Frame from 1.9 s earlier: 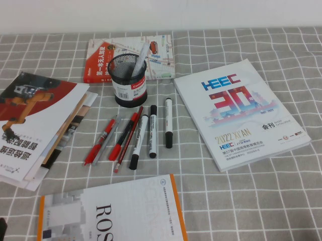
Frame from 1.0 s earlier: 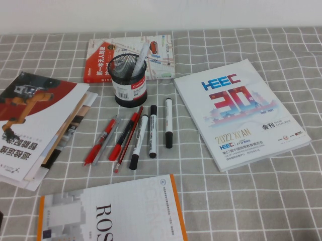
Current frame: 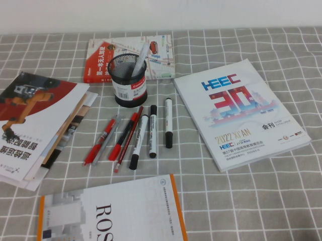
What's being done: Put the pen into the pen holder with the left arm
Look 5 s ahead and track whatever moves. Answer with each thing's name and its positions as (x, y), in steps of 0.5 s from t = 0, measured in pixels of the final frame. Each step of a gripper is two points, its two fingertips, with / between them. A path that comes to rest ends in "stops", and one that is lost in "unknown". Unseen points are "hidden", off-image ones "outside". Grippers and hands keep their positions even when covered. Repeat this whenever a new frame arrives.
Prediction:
red pen with silver tip: (101, 141) (101, 141) (101, 141) (101, 141) (101, 141) (100, 141) (100, 141) (99, 137) (93, 117) (74, 83) (73, 57)
translucent gray pen: (107, 140) (107, 140) (107, 140) (107, 140) (107, 140) (108, 140) (111, 141) (114, 143) stops
robot's left gripper: outside (15, 170)/(15, 170) (57, 142)/(57, 142) (98, 130)/(98, 130) (97, 140)/(104, 143) (95, 133)/(102, 137) (98, 139)/(105, 142) (100, 142)/(102, 143) (92, 114)/(96, 115) (70, 81)/(74, 82) (65, 60)/(70, 61)

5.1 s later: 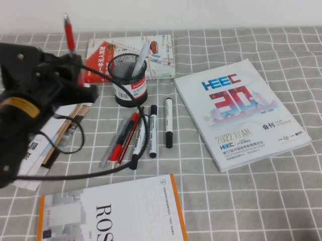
red pen with silver tip: (74, 52) (94, 57) (94, 56) (105, 41) (124, 33) (129, 58) (128, 66) (128, 69) stops
robot's left gripper: (73, 60)/(77, 60) (93, 62)/(97, 62) (94, 61)/(97, 62) (104, 46)/(108, 46) (123, 36)/(126, 37) (126, 50)/(135, 52) (112, 39)/(120, 41) (54, 59)/(54, 59) (34, 138)/(34, 138) (26, 146)/(26, 146) outside

